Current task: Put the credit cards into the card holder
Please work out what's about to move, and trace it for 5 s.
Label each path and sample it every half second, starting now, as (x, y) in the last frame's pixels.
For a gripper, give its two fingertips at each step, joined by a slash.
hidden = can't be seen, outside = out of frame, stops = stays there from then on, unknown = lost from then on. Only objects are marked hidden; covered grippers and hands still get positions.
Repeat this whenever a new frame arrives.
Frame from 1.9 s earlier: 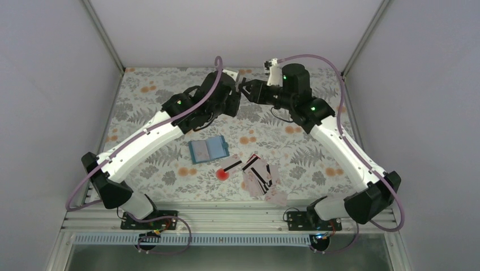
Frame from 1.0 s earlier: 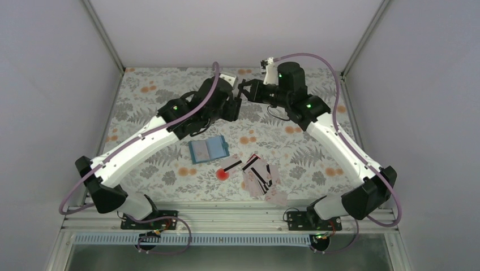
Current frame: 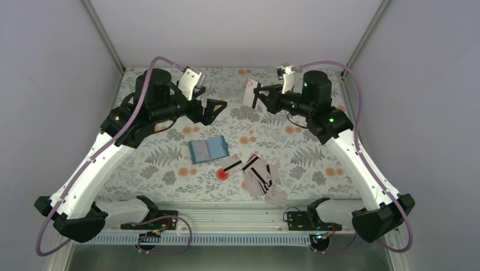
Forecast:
white credit card with black stripe: (252, 94) (253, 99) (249, 104) (244, 102) (240, 100) (235, 101) (214, 114) (201, 132) (197, 147) (199, 151) (201, 151)
robot's left gripper: (205, 90)/(226, 104) (215, 85)/(229, 101) (228, 92)/(234, 102) (234, 102)/(236, 106) (236, 102)/(236, 103) (231, 99)/(231, 100) (211, 115)/(211, 115) (195, 133)/(195, 133) (195, 145)/(196, 145) (198, 151)/(198, 151) (200, 151)/(200, 151)
robot's right gripper: (255, 90)/(256, 90) (258, 95)/(258, 95) (253, 100)/(253, 99) (247, 95)/(247, 94) (243, 96)/(243, 96) (242, 99)/(242, 88) (241, 98)/(251, 97) (230, 113)/(241, 114) (222, 130)/(231, 130) (220, 135)/(229, 135) (219, 137)/(228, 138)

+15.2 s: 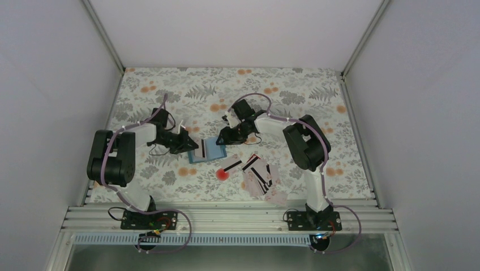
white credit card with black stripe: (199, 148) (200, 150) (201, 152) (202, 149) (203, 147) (203, 147) (205, 147) (208, 149) stops
robot's left gripper: (197, 147)/(198, 147) (199, 151)/(199, 151) (200, 151)/(200, 151) (200, 148)/(200, 148) (201, 147)/(201, 147) (201, 147)/(201, 147) (204, 147)/(204, 147) (206, 148)/(206, 148) (206, 149)/(209, 147) (206, 147)/(213, 145) (206, 149)/(215, 147)

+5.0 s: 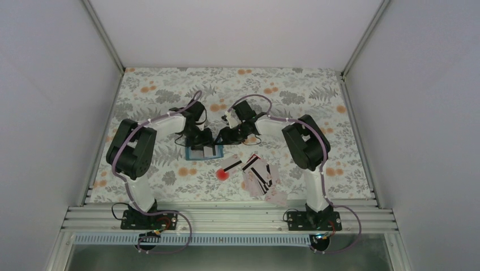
robot's left gripper: (206, 149)/(215, 147) (204, 150)/(217, 147) (203, 153)/(224, 150) (205, 134)/(225, 134) (195, 128)/(217, 132) (184, 145)/(199, 148) (187, 150)/(195, 151) (182, 149)/(198, 149) (180, 146)/(192, 145) (181, 153)/(193, 150) (186, 155)/(193, 154)
robot's right gripper: (215, 144)/(222, 144) (217, 144)/(224, 144) (219, 144)/(227, 143) (226, 144)/(235, 144) (230, 132)/(242, 133) (213, 146)/(226, 145) (208, 155)/(220, 154) stops

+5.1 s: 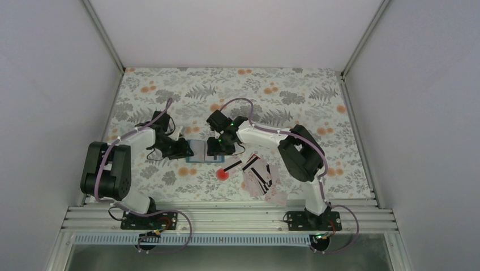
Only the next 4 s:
white credit card with black stripe: (211, 151) (211, 151) (211, 150) (208, 148) (202, 149) (200, 149) stops
robot's left gripper: (186, 156)/(193, 154) (186, 156)/(193, 155) (186, 156)/(193, 155) (187, 156)/(193, 155) (187, 155)/(193, 154) (183, 151)/(190, 150) (182, 145)/(189, 143) (188, 136)/(195, 136) (199, 136)/(210, 140)
robot's right gripper: (208, 154)/(219, 154) (211, 158)/(221, 158) (208, 154)/(219, 154) (202, 155)/(213, 154) (195, 155)/(205, 154) (191, 154)/(201, 153) (201, 147)/(211, 146) (234, 144)/(246, 143) (247, 165)/(264, 164)

